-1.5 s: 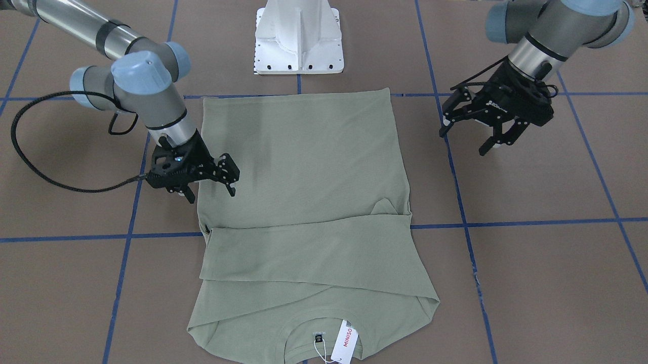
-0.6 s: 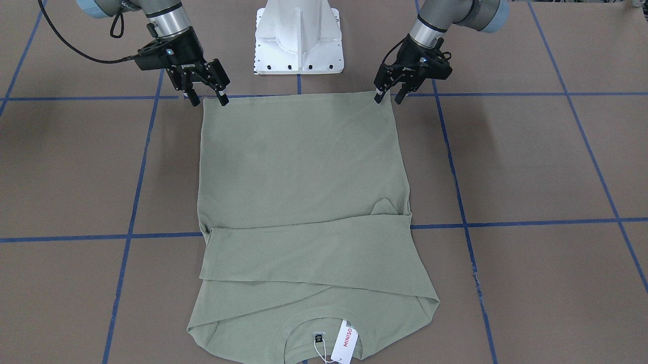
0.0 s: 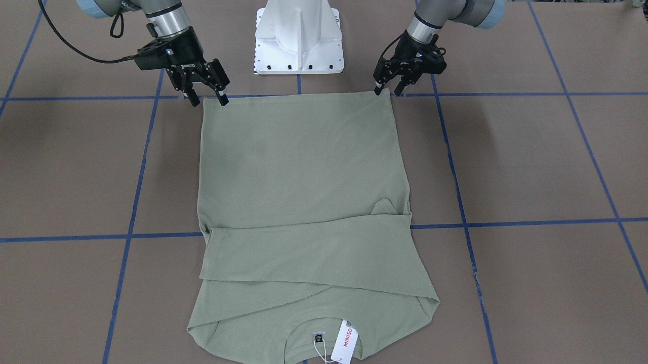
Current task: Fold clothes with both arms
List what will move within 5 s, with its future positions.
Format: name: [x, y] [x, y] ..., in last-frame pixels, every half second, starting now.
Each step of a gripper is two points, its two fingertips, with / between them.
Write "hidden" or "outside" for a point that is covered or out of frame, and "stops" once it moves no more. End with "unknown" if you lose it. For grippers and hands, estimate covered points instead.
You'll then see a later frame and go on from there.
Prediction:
green long-sleeved shirt: [309, 229] [309, 229] [309, 229] [309, 229] [309, 229] [309, 228] [309, 227] [309, 226] [309, 226] [309, 226] [308, 216]
robot's left gripper: [395, 96]/[377, 95] [392, 94]/[376, 93] [392, 93]/[375, 92] [390, 94]/[375, 93] [386, 95]/[378, 94] [378, 90]/[378, 89] [369, 77]/[368, 77] [366, 75]/[366, 75] stops
robot's right gripper: [226, 107]/[200, 107] [226, 107]/[200, 108] [226, 107]/[200, 108] [226, 107]/[200, 107] [226, 108]/[200, 108] [226, 111]/[201, 109] [225, 107]/[205, 103] [217, 106]/[198, 102] stops

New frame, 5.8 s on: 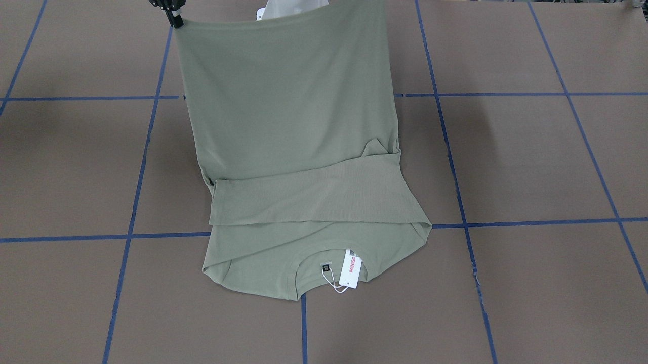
green long-sleeved shirt: [302, 152] [300, 138] [308, 170] [316, 201] [315, 202] [315, 203] [315, 205] [315, 205] [315, 205] [316, 205] [324, 208]
robot's left gripper: outside [385, 19]/[384, 19] [422, 106]/[421, 106] [437, 169]/[436, 169] [432, 207]/[431, 207] [421, 207]/[420, 207] [420, 204]/[413, 203] [431, 167]/[402, 160] [414, 138]/[386, 132] [401, 136]/[385, 134] [394, 136]/[393, 136]
robot's right gripper: [179, 27]/[178, 27] [177, 37]/[176, 37] [197, 119]/[196, 118] [204, 191]/[202, 190] [195, 257]/[194, 257] [197, 265]/[196, 264] [221, 264]/[208, 261] [240, 247]/[199, 241] stops

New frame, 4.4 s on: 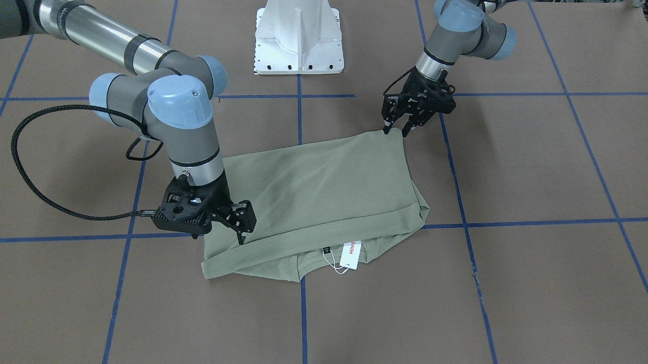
green long-sleeved shirt: [315, 205] [323, 207] [331, 209] [350, 226] [381, 256] [386, 262] stops
robot's left gripper: [402, 136]/[385, 133] [394, 136]/[392, 136] [420, 153]/[419, 153] [480, 228]/[479, 228] [502, 314]/[501, 314] [507, 319]/[488, 316] [512, 280]/[469, 269] [511, 272]/[469, 260] stops
robot's right gripper: [241, 244]/[198, 238] [240, 244]/[198, 238] [239, 244]/[197, 239] [240, 244]/[198, 238] [243, 241]/[201, 236] [269, 233]/[229, 227] [314, 252]/[285, 245] [317, 252]/[291, 246] [314, 251]/[290, 246] [314, 250]/[292, 245] [313, 249]/[295, 245]

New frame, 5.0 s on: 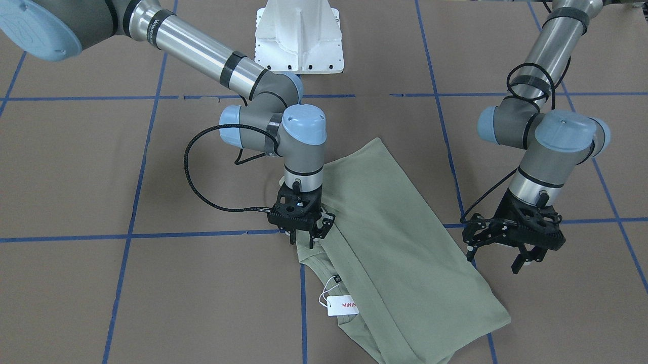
green long-sleeved shirt: [388, 263] [388, 263] [385, 260] [377, 253] [348, 233] [318, 212] [305, 202] stops
robot's right gripper: [313, 249]/[295, 245] [312, 249]/[296, 245] [305, 248]/[305, 248] [297, 222]/[297, 222] [266, 161]/[266, 161] [242, 139]/[242, 139] [236, 146]/[231, 145] [265, 145]/[235, 143] [291, 153]/[256, 152] [285, 158]/[252, 159] [274, 163]/[240, 163]

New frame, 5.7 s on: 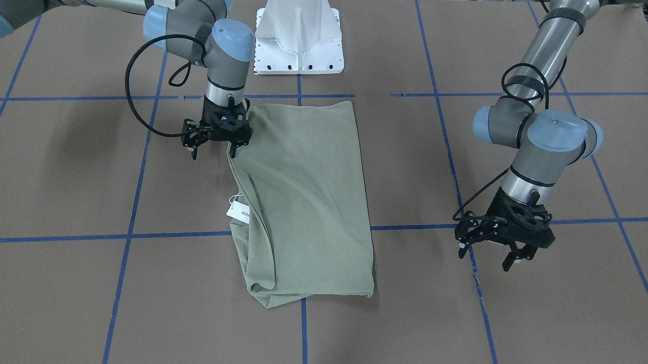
robot's left gripper: [502, 269]/[462, 257] [501, 268]/[460, 256] [501, 268]/[460, 256] [501, 268]/[460, 256] [501, 268]/[460, 256] [499, 267]/[459, 255] [497, 266]/[457, 254] [483, 260]/[444, 249] [429, 205]/[397, 193] [386, 140]/[359, 128] [370, 115]/[349, 110]
robot's right gripper: [230, 158]/[195, 159] [221, 155]/[186, 156] [258, 164]/[220, 168] [280, 205]/[241, 211] [269, 225]/[235, 230] [261, 229]/[230, 233] [218, 233]/[185, 238] [204, 231]/[167, 236] [235, 192]/[195, 196] [255, 135]/[221, 136] [262, 114]/[232, 116]

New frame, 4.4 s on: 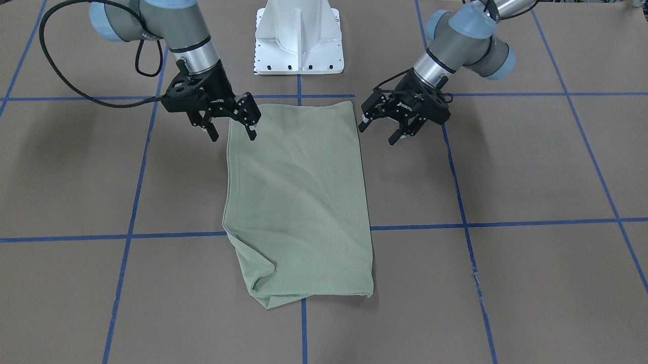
robot's left gripper: [389, 145]/[361, 133] [371, 117]/[349, 111] [363, 110]/[345, 107] [354, 106]/[337, 103] [351, 107]/[335, 105] [348, 109]/[335, 107] [341, 108]/[340, 108] stops
robot's right gripper: [254, 141]/[219, 142] [262, 115]/[232, 117] [260, 112]/[230, 116] [261, 112]/[232, 116] [262, 111]/[233, 115] [263, 112]/[233, 116] [268, 112]/[240, 115] [270, 112]/[243, 109] [273, 117]/[247, 112] [275, 121]/[250, 117] [279, 122]/[259, 118]

